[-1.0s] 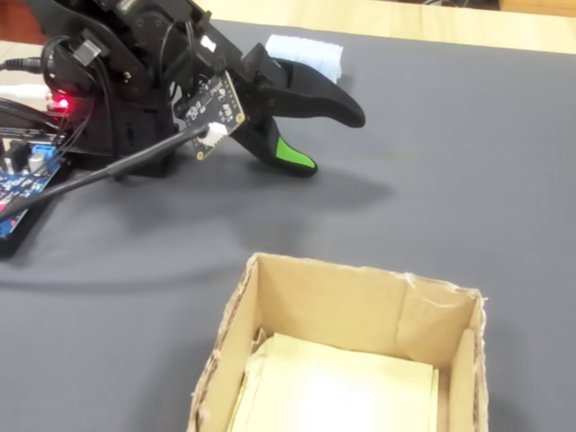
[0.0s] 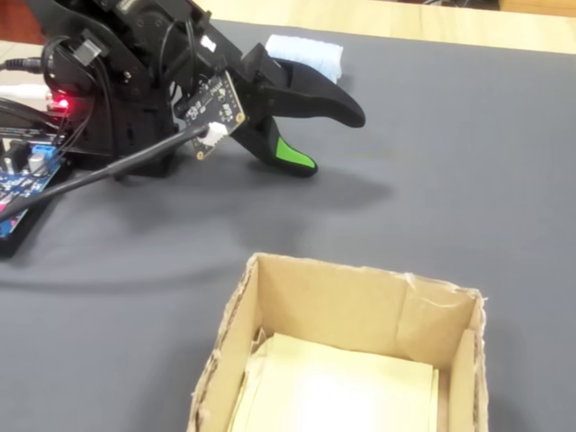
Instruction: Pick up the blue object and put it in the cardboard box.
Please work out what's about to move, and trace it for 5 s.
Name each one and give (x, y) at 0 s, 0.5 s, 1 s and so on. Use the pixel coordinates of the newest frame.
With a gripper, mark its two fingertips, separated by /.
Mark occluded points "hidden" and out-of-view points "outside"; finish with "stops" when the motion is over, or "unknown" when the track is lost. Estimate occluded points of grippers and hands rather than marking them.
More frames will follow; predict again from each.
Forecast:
light blue cloth roll: (302, 61) (302, 61) (302, 61) (302, 61) (302, 61) (302, 61) (302, 61) (302, 61) (300, 64) (297, 68) (325, 53)
black gripper with green pads: (362, 122)/(315, 170) (362, 122)/(315, 170) (362, 122)/(315, 170) (362, 124)/(315, 170) (362, 116)/(316, 164) (362, 76)/(314, 127) (364, 26)/(330, 81) (339, 15)/(324, 65) (318, 36)/(308, 83) (313, 54)/(306, 94) (343, 42)/(333, 77)

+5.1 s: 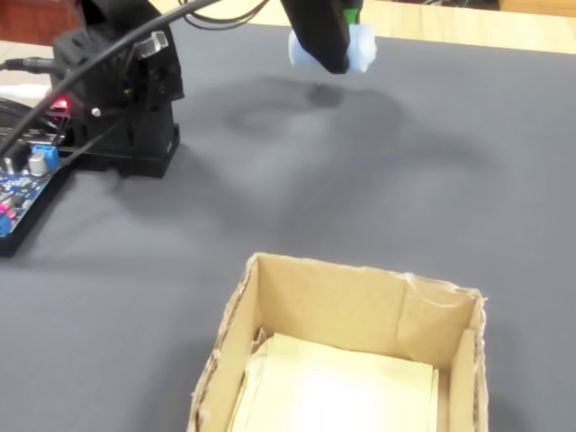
light blue cloth roll: (332, 49) (436, 13) (467, 29) (425, 45) (357, 149) (358, 265) (354, 362) (311, 411) stops
black gripper with green pads: (350, 38)/(339, 72) (453, 0)/(423, 45) (500, 11)/(456, 59) (445, 39)/(392, 81) (356, 175)/(329, 171) (352, 305)/(328, 273) (376, 283)/(348, 269) (503, 59)/(453, 122) (474, 13)/(436, 49) (412, 76)/(369, 117) (363, 126)/(316, 172)

